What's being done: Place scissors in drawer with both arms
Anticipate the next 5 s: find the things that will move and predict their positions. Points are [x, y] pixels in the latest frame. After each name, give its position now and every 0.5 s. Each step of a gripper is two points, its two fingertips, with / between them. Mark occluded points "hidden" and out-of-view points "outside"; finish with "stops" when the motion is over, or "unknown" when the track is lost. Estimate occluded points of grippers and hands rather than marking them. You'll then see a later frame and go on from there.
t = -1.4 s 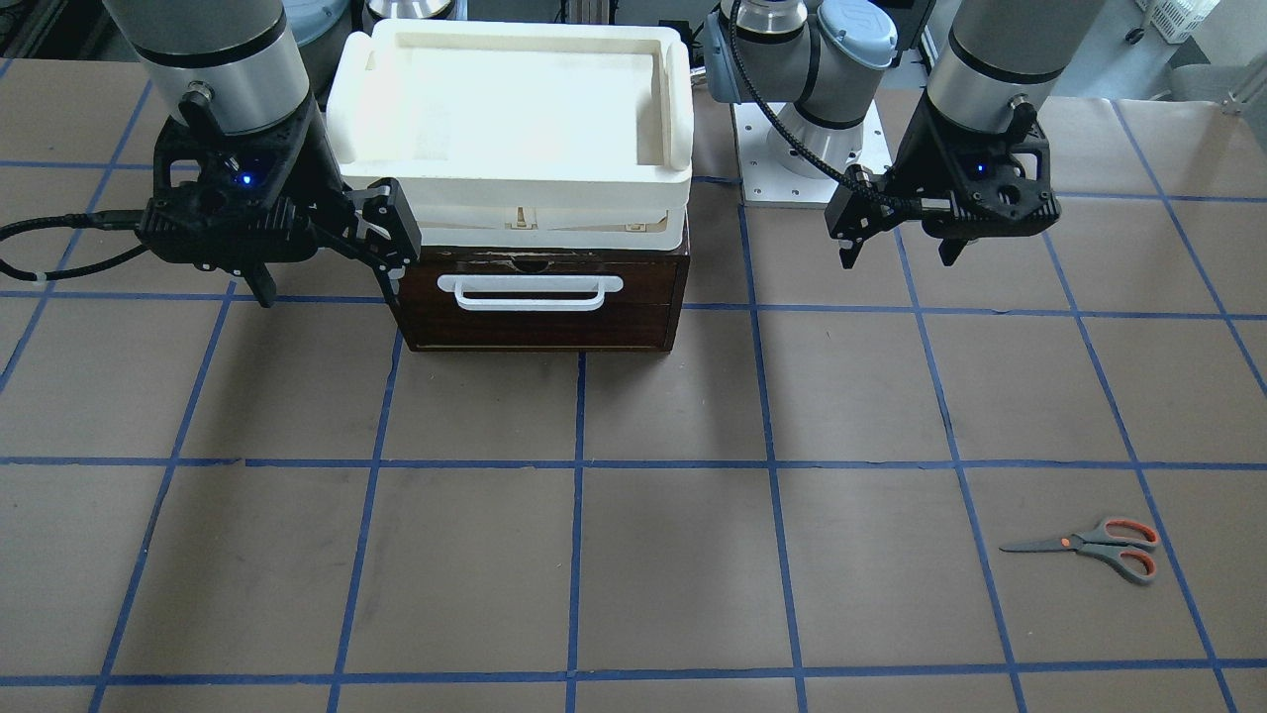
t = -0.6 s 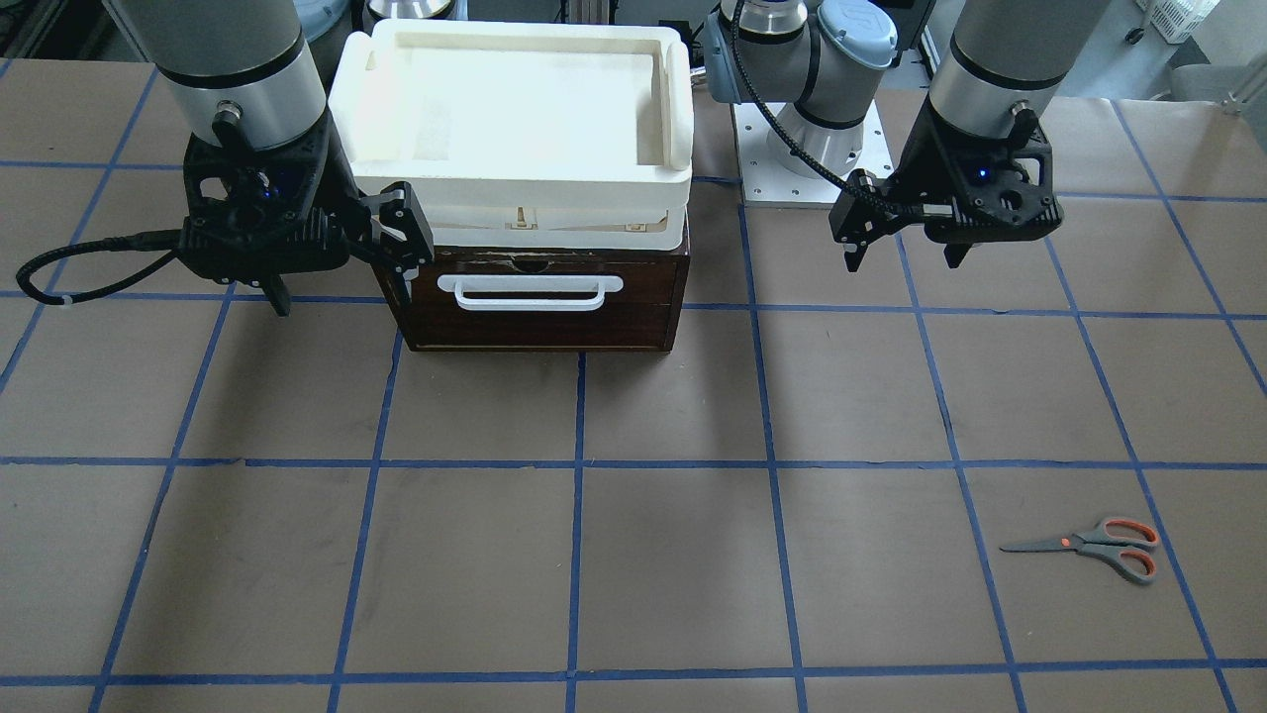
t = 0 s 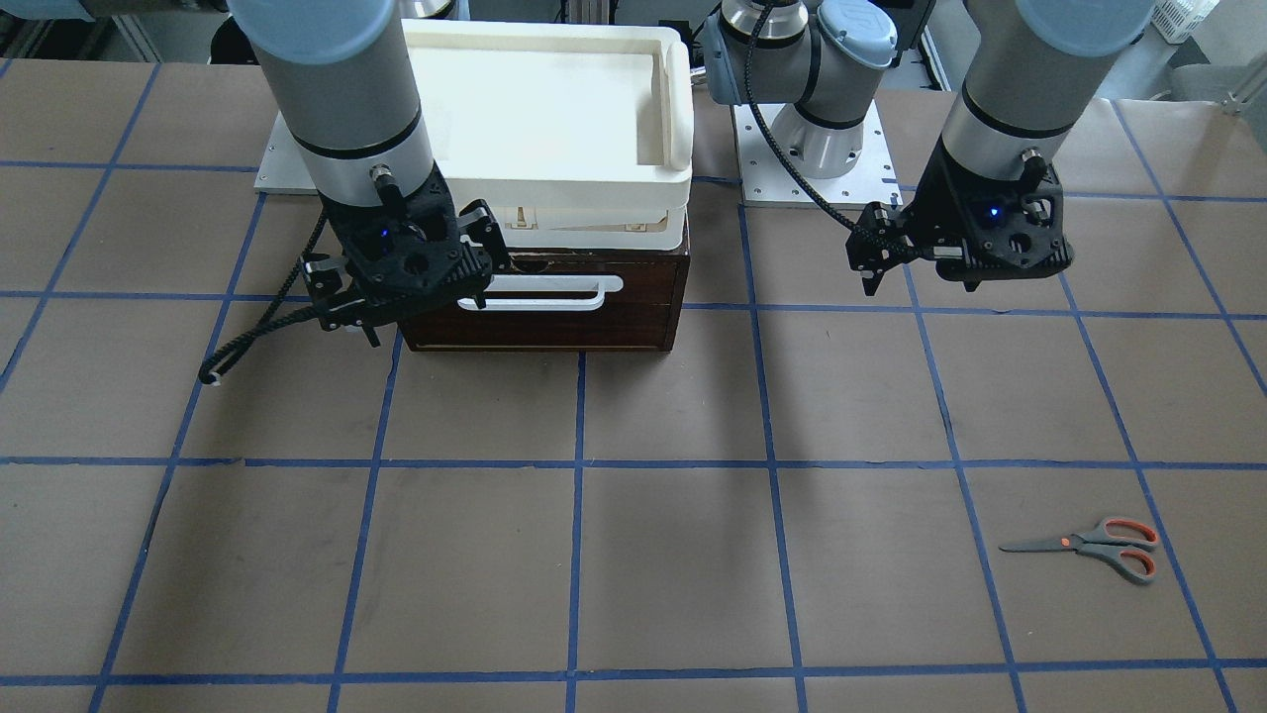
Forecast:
robot's left gripper: [960, 288]/[869, 291] [1041, 347]/[946, 335] [1094, 421]/[1001, 385] [1111, 461]/[1036, 405] [1110, 508]/[1055, 440] [1092, 550]/[1057, 479] [1095, 563]/[1063, 493] [1082, 571]/[1058, 502] [1087, 569]/[1065, 501] [1082, 568]/[1063, 504] [1078, 562]/[1068, 519]
robot's right gripper: [473, 302]/[375, 335] [505, 295]/[430, 349] [524, 287]/[464, 352] [503, 288]/[455, 357] [508, 288]/[476, 361] [518, 306]/[494, 381] [526, 308]/[514, 385] [541, 307]/[535, 384] [533, 296]/[528, 373] [524, 281]/[521, 357] [525, 281]/[521, 357]

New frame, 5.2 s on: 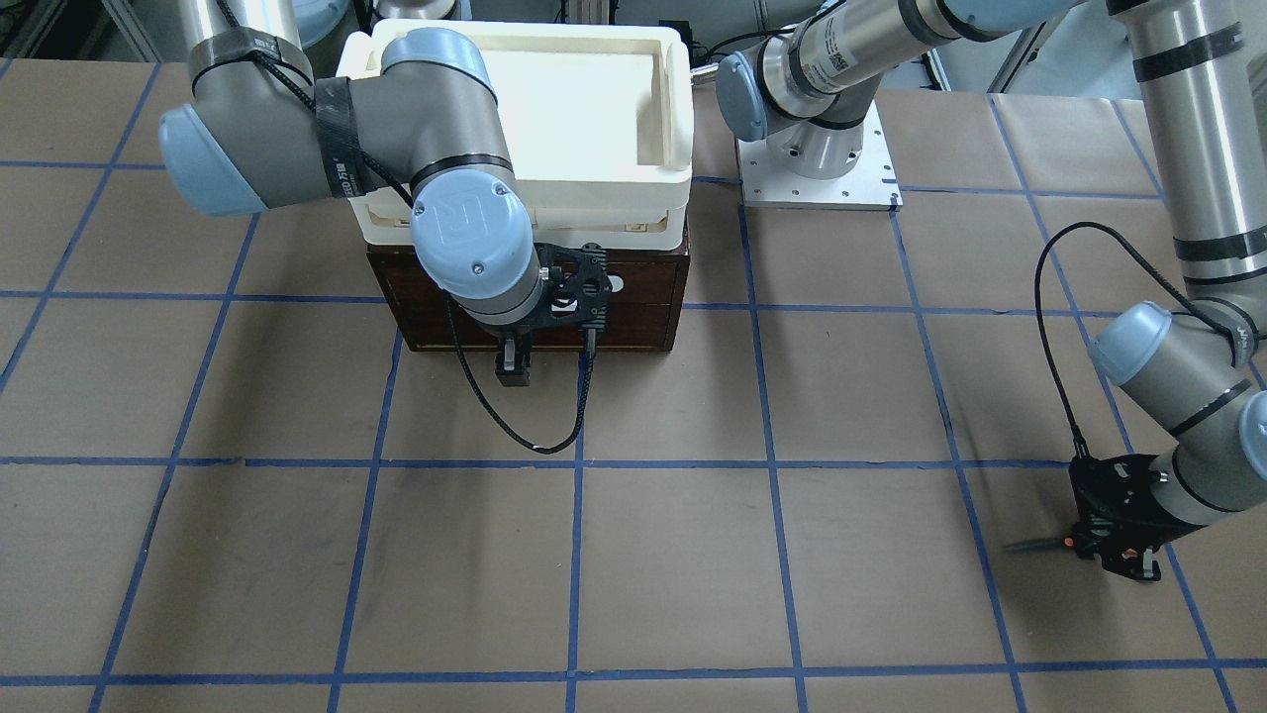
scissors with orange and grey handles: [1095, 549] [1099, 544] [1096, 536] [1079, 524] [1071, 518] [1066, 515] stops
robot's left gripper: [1080, 556]/[1074, 532] [1087, 558]/[1081, 534] [1089, 544]/[1080, 519] [1060, 536]/[1049, 509] [1050, 529]/[1040, 502] stops
robot's right gripper: [525, 281]/[521, 357] [525, 282]/[522, 357] [526, 287]/[523, 362] [528, 295]/[526, 370] [528, 299]/[525, 373] [527, 298]/[524, 372] [528, 298]/[525, 372] [529, 302]/[526, 376] [530, 316]/[527, 390] [528, 343]/[526, 417] [529, 359]/[526, 433]

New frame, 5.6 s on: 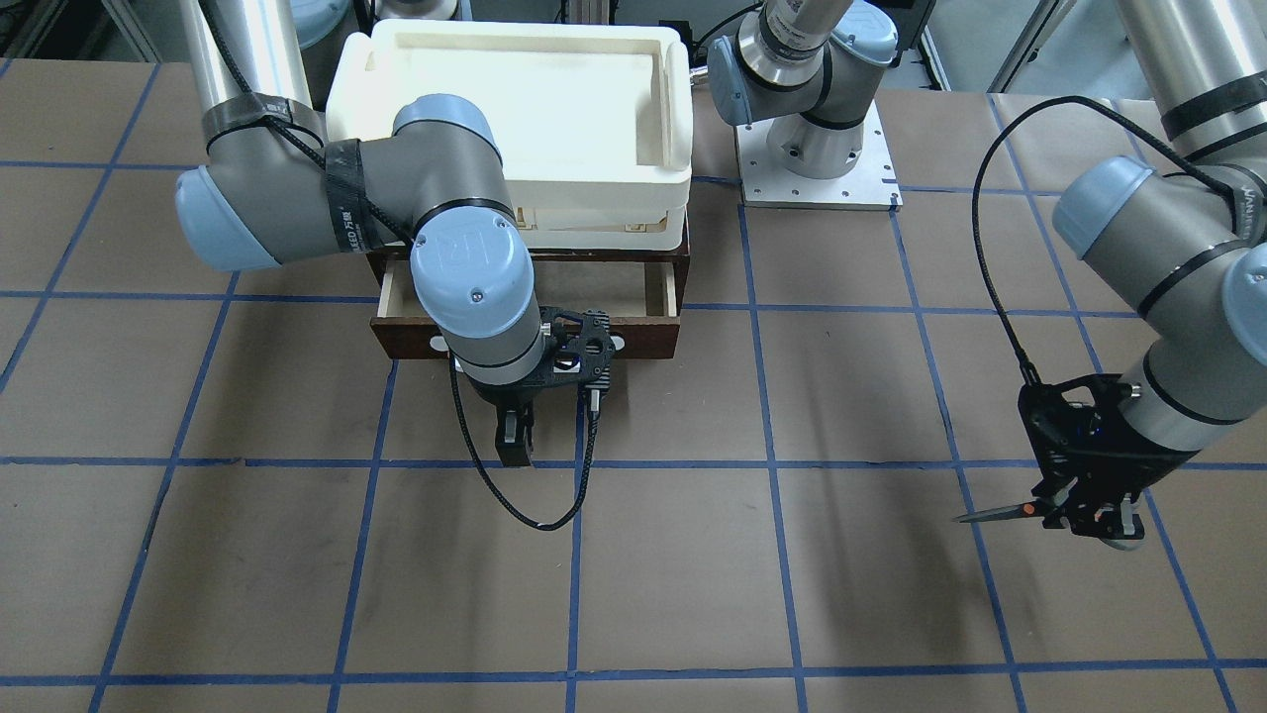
scissors with orange and grey handles: [1059, 513] [1059, 513] [1059, 513] [1059, 513] [1058, 513] [1058, 513] [1057, 513] [1055, 515] [996, 503] [914, 487] [831, 471]
wooden drawer with white handle: [529, 305] [527, 317] [527, 326] [527, 334] [526, 338] [525, 342] stops
robot's left gripper: [1045, 524]/[1035, 498] [1044, 524]/[1035, 498] [1045, 524]/[1035, 498] [1047, 524]/[1038, 497] [1046, 524]/[1036, 498] [1046, 524]/[1036, 498] [1044, 524]/[1035, 498] [1043, 525]/[1034, 498] [1037, 526]/[1029, 500] [955, 521]/[948, 494] [830, 493]/[826, 466]
robot's right gripper: [525, 367]/[522, 442] [519, 391]/[515, 468] [522, 412]/[517, 490] [523, 427]/[519, 507] [525, 438]/[521, 519] [523, 446]/[519, 526] [523, 452]/[519, 534] [524, 450]/[520, 532] [514, 417]/[506, 502] [446, 313]/[426, 400] [342, 214]/[299, 301]

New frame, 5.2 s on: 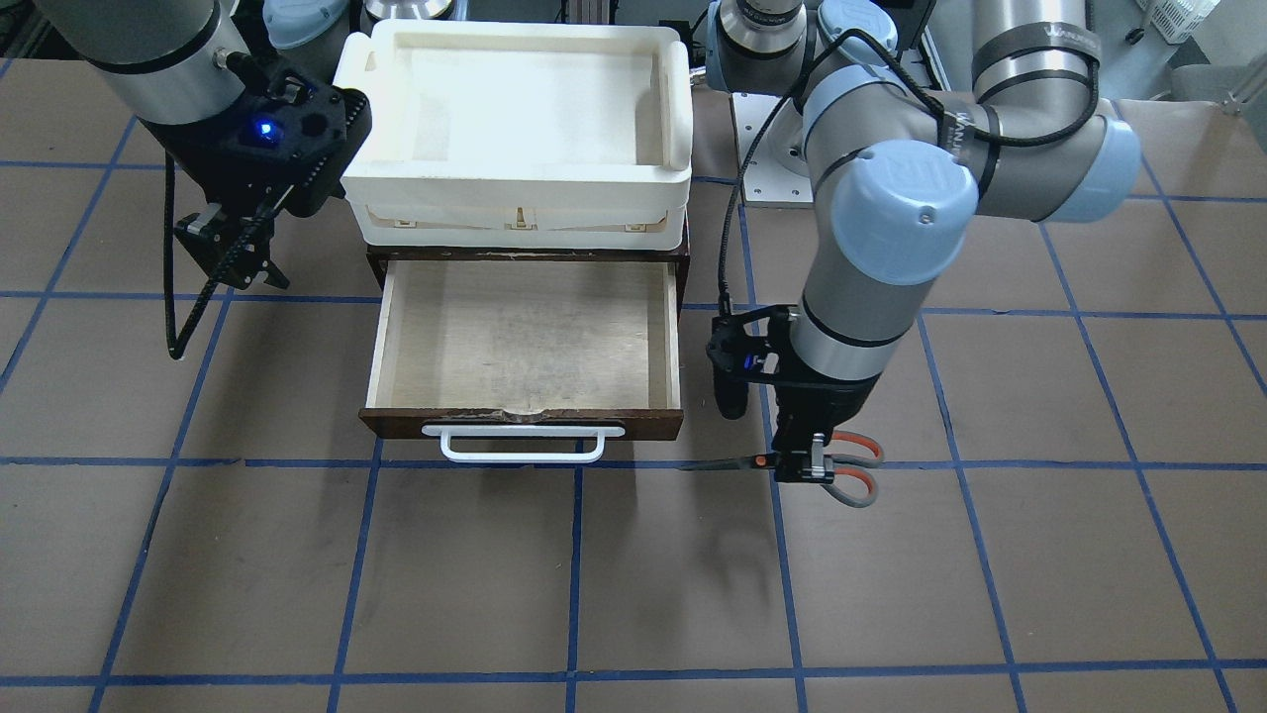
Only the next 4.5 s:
scissors with orange and grey handles: [802, 465] [736, 427] [669, 388] [603, 350] [585, 358] stops
robot's left gripper: [785, 476]/[782, 450] [701, 423]/[701, 398] [632, 380]/[636, 357] [585, 351]/[590, 328] [560, 338]/[566, 314] [565, 343]/[571, 298] [650, 370]/[623, 323] [866, 404]/[775, 362] [940, 386]/[843, 377] [936, 314]/[843, 313]
robot's right gripper: [337, 196]/[284, 280] [349, 181]/[265, 247] [355, 203]/[249, 242] [350, 227]/[236, 244] [344, 248]/[231, 256] [343, 258]/[233, 255] [344, 258]/[234, 253] [348, 259]/[239, 249] [352, 253]/[240, 250] [354, 250]/[242, 253]

